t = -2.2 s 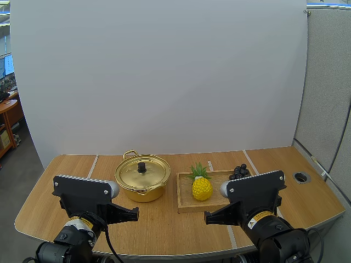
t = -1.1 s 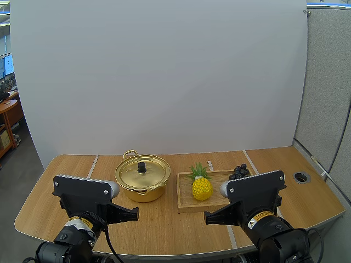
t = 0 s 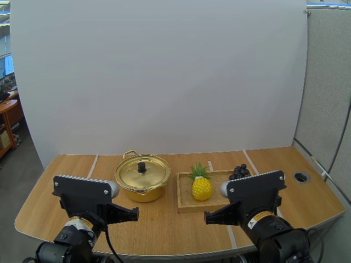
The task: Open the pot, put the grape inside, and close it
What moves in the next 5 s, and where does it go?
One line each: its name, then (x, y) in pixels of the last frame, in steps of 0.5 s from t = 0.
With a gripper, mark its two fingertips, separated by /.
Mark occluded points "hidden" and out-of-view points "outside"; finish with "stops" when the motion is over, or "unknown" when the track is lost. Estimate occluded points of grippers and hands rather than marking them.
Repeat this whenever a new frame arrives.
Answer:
robot's left gripper: (111, 188)/(111, 188) (110, 179)/(110, 179) (92, 135)/(92, 135) (85, 143)/(85, 143) (99, 148)/(99, 148) (103, 157)/(114, 160) (97, 156)/(123, 167) (123, 154)/(144, 167) (130, 146)/(148, 156) (136, 155)/(153, 164) (136, 154)/(152, 163)
robot's right gripper: (235, 195)/(235, 195) (235, 193)/(235, 193) (248, 146)/(248, 146) (255, 163)/(255, 163) (248, 185)/(248, 185) (239, 192)/(249, 189) (227, 192)/(259, 186) (226, 192)/(258, 187) (221, 195)/(253, 191) stops

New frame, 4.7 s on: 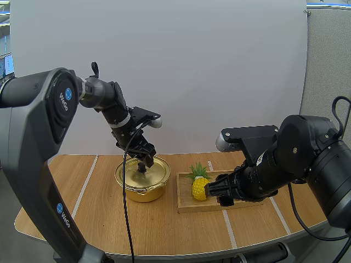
gold pot lid with black knob: (143, 172) (143, 172) (143, 172) (143, 172) (143, 172) (143, 172) (140, 134) (129, 70) (124, 27) (123, 25) (123, 25)
robot's left gripper: (137, 153)/(153, 162) (135, 157)/(150, 166) (136, 159)/(151, 168) (138, 159)/(153, 169) (138, 163)/(153, 173) (143, 165)/(148, 168) (141, 128)/(147, 132) (128, 60)/(136, 65) (120, 11)/(129, 15) (119, 6)/(129, 10) (119, 6)/(128, 10)
robot's right gripper: (221, 197)/(253, 192) (221, 197)/(253, 192) (221, 197)/(253, 192) (221, 197)/(253, 192) (221, 197)/(253, 192) (221, 197)/(253, 192) (221, 197)/(253, 192) (221, 197)/(253, 192) (223, 197)/(255, 192) (244, 191)/(276, 188) (238, 182)/(267, 179)

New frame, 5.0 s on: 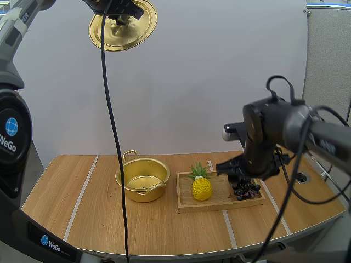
bunch of dark grapes: (243, 183) (243, 183) (243, 183) (243, 183) (243, 183) (243, 183) (241, 183) (241, 183) (242, 183) (244, 181) (245, 160)
robot's right gripper: (238, 182)/(267, 179) (244, 178)/(270, 178) (240, 171)/(264, 172) (238, 176)/(261, 176) (237, 172)/(259, 173) (234, 177)/(256, 178) (231, 179)/(252, 181) (231, 179)/(252, 181) (233, 178)/(249, 180) (234, 178)/(248, 179) (242, 140)/(254, 140)

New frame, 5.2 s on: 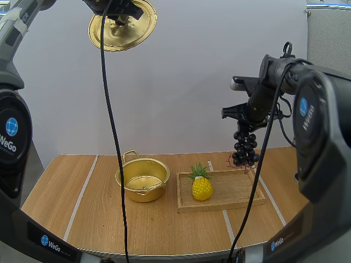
bunch of dark grapes: (245, 147) (206, 144) (171, 148) (160, 154) (152, 160) (146, 168) (147, 176) (147, 178) stops
robot's right gripper: (241, 128)/(253, 129) (198, 121)/(209, 120) (161, 126)/(172, 123) (145, 136)/(155, 133) (137, 138)/(146, 135) (133, 147)/(142, 144) (137, 165)/(146, 162) (137, 174)/(146, 170) (139, 178)/(147, 175) (139, 177)/(148, 175) (136, 182)/(155, 176)

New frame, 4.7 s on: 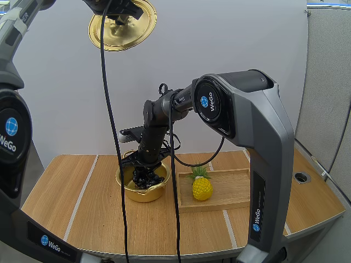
gold pot lid with black knob: (123, 25) (123, 25) (123, 25) (123, 25) (123, 25) (123, 25) (123, 25) (123, 25) (123, 25) (123, 25) (124, 33)
robot's right gripper: (140, 177)/(148, 175) (136, 180)/(156, 174) (136, 159)/(158, 152) (149, 160)/(171, 150) (153, 150)/(175, 140) (175, 152)/(196, 142) (199, 148)/(199, 148) (211, 165)/(211, 165) (213, 175)/(213, 175) (215, 182)/(215, 182) (213, 185)/(213, 185)

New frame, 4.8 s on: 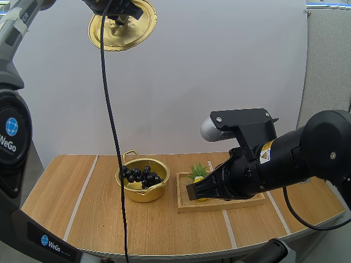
gold pot lid with black knob: (123, 25) (126, 45) (128, 66) (133, 104) (138, 135) (141, 152) (142, 160) (143, 164) (144, 168) (144, 170) (143, 172)
robot's left gripper: (118, 6)/(127, 10) (118, 6)/(127, 10) (123, 35)/(131, 40) (133, 91)/(140, 96) (138, 122)/(144, 127) (141, 142)/(147, 146) (143, 154)/(148, 158) (144, 160)/(149, 163) (144, 160)/(149, 164) (144, 162)/(149, 165) (144, 164)/(149, 167)

